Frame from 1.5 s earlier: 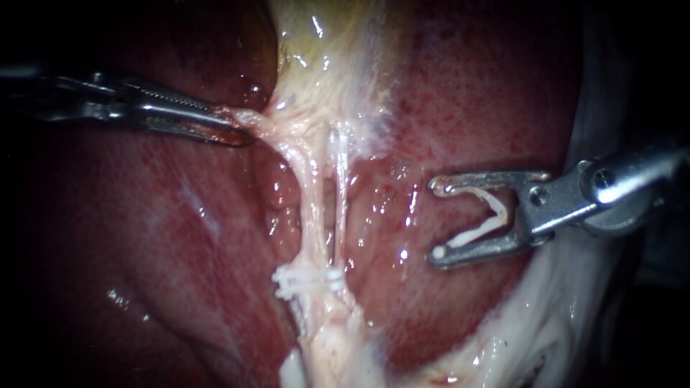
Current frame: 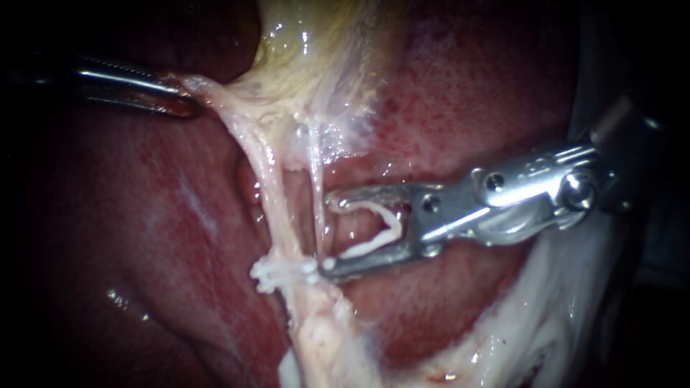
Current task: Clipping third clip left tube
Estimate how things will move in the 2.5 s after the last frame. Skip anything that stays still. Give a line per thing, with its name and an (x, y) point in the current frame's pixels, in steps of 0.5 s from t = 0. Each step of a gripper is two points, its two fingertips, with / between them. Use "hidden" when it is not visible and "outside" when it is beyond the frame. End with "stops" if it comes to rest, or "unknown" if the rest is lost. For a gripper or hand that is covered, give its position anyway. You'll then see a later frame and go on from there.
white surgical clip: (369, 228) (339, 226) (319, 228) (288, 232) (272, 224) (256, 215)
right gripper: (329, 198)/(322, 268) (306, 201)/(296, 259) (288, 203)/(276, 258) (253, 213)/(242, 261) (235, 210)/(228, 244) (217, 206)/(214, 227)

